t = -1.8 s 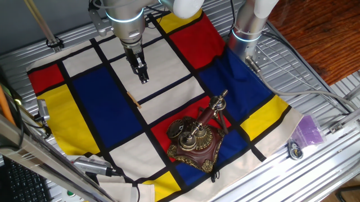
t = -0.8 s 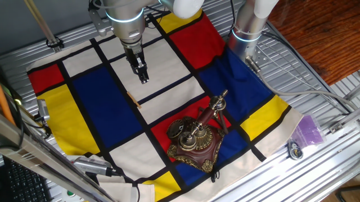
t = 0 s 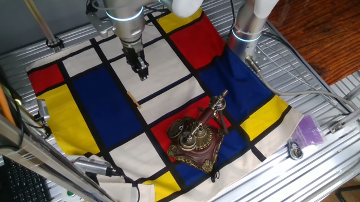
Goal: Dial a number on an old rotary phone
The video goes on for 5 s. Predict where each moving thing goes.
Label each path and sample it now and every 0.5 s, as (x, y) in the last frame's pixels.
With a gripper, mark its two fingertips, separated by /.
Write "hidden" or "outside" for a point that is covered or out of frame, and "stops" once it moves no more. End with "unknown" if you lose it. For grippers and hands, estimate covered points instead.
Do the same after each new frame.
gripper: (143, 79)/(134, 68) (141, 75)/(137, 73) (136, 73)/(136, 73) (130, 77)/(130, 77) (124, 86)/(124, 86) (121, 92)/(121, 92) (121, 92)/(121, 92) (121, 92)/(121, 92) (121, 91)/(121, 91) (124, 95)/(124, 95) (129, 94)/(125, 96)

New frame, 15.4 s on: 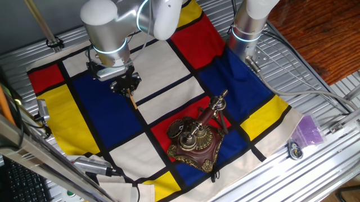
small wooden stick: (132, 99) (133, 100) (135, 100) (135, 99) (136, 99) (138, 99) (149, 101) (158, 105) (161, 107) stops
gripper: (131, 95)/(129, 95) (132, 95)/(131, 96) (133, 95)/(131, 96) (133, 95)/(131, 96) (133, 95)/(132, 96) (134, 95)/(133, 96) (146, 95)/(145, 96) (156, 99)/(154, 100) (159, 101)/(157, 102) stops

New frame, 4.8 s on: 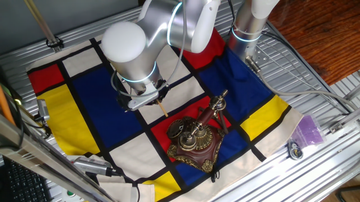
small wooden stick: (161, 107) (160, 107) (167, 111) (172, 115) (175, 118) (175, 119) (175, 121) stops
gripper: (158, 101)/(157, 102) (158, 101)/(157, 102) (162, 104)/(161, 105) (167, 108)/(166, 109) (170, 111)/(169, 112) (170, 111)/(169, 112) (170, 113)/(168, 114) stops

